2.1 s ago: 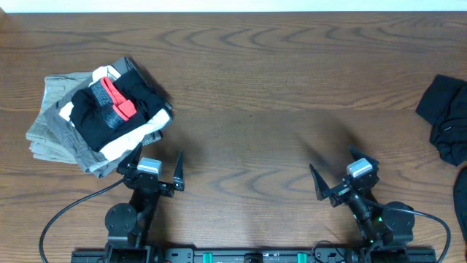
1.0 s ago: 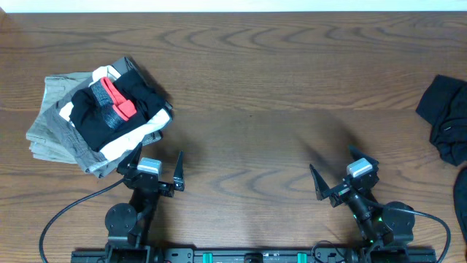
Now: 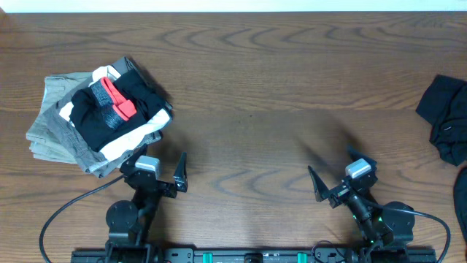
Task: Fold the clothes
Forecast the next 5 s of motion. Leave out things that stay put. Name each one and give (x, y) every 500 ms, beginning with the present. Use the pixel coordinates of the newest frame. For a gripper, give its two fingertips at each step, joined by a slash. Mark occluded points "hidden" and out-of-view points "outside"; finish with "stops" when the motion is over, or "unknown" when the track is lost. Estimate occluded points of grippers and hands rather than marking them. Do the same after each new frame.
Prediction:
black t-shirt: (451, 131) (451, 131) (451, 131) hidden (451, 131) (451, 131) (451, 131) (451, 131) (451, 131) (431, 129) (370, 122)
robot's left gripper: (149, 147)/(185, 154) (164, 162)/(195, 165) (150, 148)/(187, 147) (162, 141)/(197, 143) (177, 143)/(211, 152) (177, 145)/(211, 154) (176, 145)/(211, 154) (176, 147)/(211, 156) (176, 149)/(211, 157) (176, 148)/(211, 156) (170, 129)/(203, 139)
robot's right gripper: (308, 167)/(342, 148) (305, 174)/(336, 152) (312, 146)/(344, 140) (349, 105)/(383, 118) (439, 98)/(466, 121) (443, 128)/(462, 147) (441, 136)/(441, 136) (417, 69)/(427, 76) (439, 126)/(458, 145) (442, 136)/(442, 136) (356, 66)/(356, 66)

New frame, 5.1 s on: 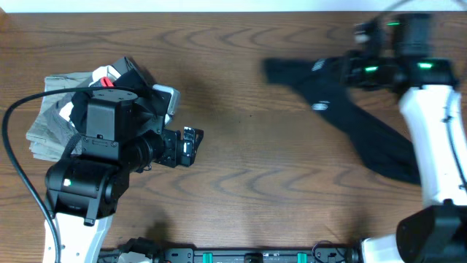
black t-shirt: (354, 121) (297, 125) (296, 128) (296, 128) (297, 129) (292, 130) (286, 131) (280, 132) (277, 133) (277, 133) (283, 121)
robot's left gripper: (165, 126)/(202, 136) (153, 132)/(192, 141) (189, 130)/(222, 140) (227, 125)/(250, 139) (234, 132)/(235, 132) (229, 99)/(229, 99) (225, 98)/(226, 98) (220, 93)/(221, 93) (220, 95)/(221, 96) (218, 100)/(219, 101) (211, 92)/(212, 92)
robot's right gripper: (319, 73)/(319, 73) (278, 98)/(286, 97) (355, 98)/(373, 106) (356, 118)/(375, 128) (357, 117)/(377, 127) (362, 130)/(381, 142) (358, 123)/(374, 136) (366, 103)/(382, 116) (333, 92)/(352, 98) (336, 104)/(340, 105) (400, 70)/(400, 70)

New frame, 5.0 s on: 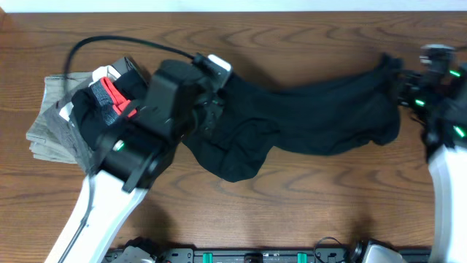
black t-shirt: (283, 121) (291, 139) (300, 150) (313, 143) (324, 132) (324, 131) (324, 131) (324, 131) (304, 129) (298, 128) (298, 128)
robot's left gripper: (211, 92)/(212, 92) (178, 110)/(179, 110) (159, 121)/(161, 122) (235, 43)/(236, 44) (191, 43)/(226, 60) (211, 99)/(238, 110) (222, 125)/(240, 132) (225, 129)/(226, 129) (173, 134)/(174, 134) (175, 123)/(191, 123) (201, 158)/(216, 161)
robot's right gripper: (400, 70)/(400, 70) (447, 93)/(447, 93) outside outside (434, 85)/(454, 105) (410, 111)/(432, 131) (390, 131)/(411, 150) (389, 129)/(410, 148) (393, 125)/(414, 144) (385, 152)/(410, 174) (389, 188)/(398, 201)

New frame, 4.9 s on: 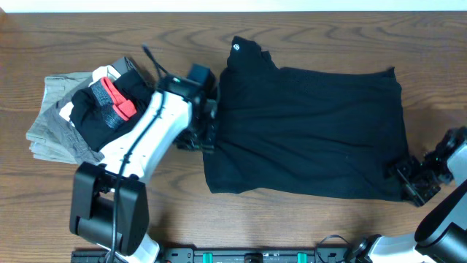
black t-shirt: (298, 128) (296, 126) (289, 117) (288, 115) (289, 115) (290, 122) (287, 142) (285, 150) (284, 152) (284, 139) (284, 113)
robot's left gripper: (196, 150)/(212, 152) (211, 167)/(226, 172) (219, 180)/(235, 188) (225, 187)/(248, 200) (233, 192)/(234, 193) (217, 192)/(218, 192) (191, 201)/(194, 202) (201, 150)/(216, 158) (223, 135)/(225, 136) (231, 114)/(233, 114) (219, 65)/(227, 66)
robot's right gripper: (386, 178)/(402, 198) (393, 180)/(393, 180) (410, 129)/(410, 129) (411, 122)/(411, 122) (411, 122)/(411, 122) (402, 143)/(402, 143) (411, 169)/(414, 174) (411, 146)/(416, 151) (365, 123)/(365, 123) (360, 100)/(360, 100) (368, 62)/(370, 66)

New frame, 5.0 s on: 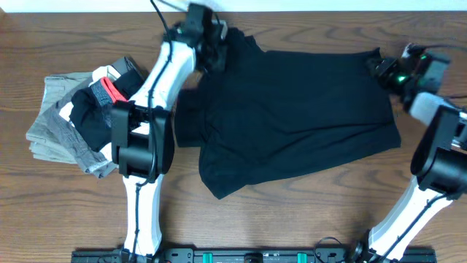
black t-shirt: (284, 111) (284, 111) (284, 111) (286, 112) (289, 114) (292, 115) (293, 118) stops
robot's left gripper: (218, 62)/(226, 63) (202, 69)/(217, 71) (195, 86)/(212, 90) (194, 86)/(211, 90) (194, 86)/(212, 89) (194, 85)/(212, 89) (194, 86)/(212, 89) (214, 118)/(230, 123) (221, 177)/(234, 183) (232, 190)/(245, 200) (228, 194)/(228, 195)
robot's right gripper: (371, 59)/(373, 64) (411, 108)/(417, 120) (398, 141)/(407, 152) (391, 141)/(391, 142) (416, 143)/(416, 143) (427, 154)/(427, 154) (408, 148)/(421, 168) (391, 152)/(405, 171) stops

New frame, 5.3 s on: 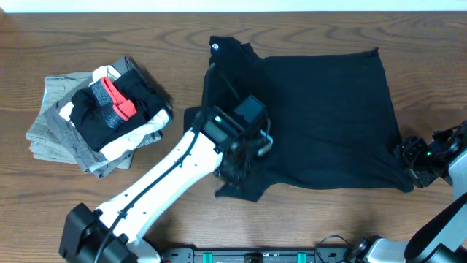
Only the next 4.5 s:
black t-shirt: (294, 122) (294, 122) (294, 122) (294, 122) (292, 124) (291, 125) (291, 125) (296, 129) (299, 134) (299, 134)
robot's left gripper: (237, 173)/(239, 175) (214, 160)/(229, 169) (244, 189)/(257, 206) (249, 186)/(253, 193) (250, 200)/(251, 201) (253, 199)/(254, 201) (253, 199)/(255, 201) (246, 199)/(255, 207) (230, 155)/(242, 163) (214, 131)/(219, 133)
robot's right gripper: (389, 150)/(403, 170) (389, 149)/(402, 170) (389, 149)/(402, 169) (388, 149)/(401, 169) (388, 149)/(401, 168) (396, 170)/(412, 194) (397, 191)/(398, 194) (426, 185)/(427, 187) (428, 184)/(430, 186) (439, 173)/(441, 176)

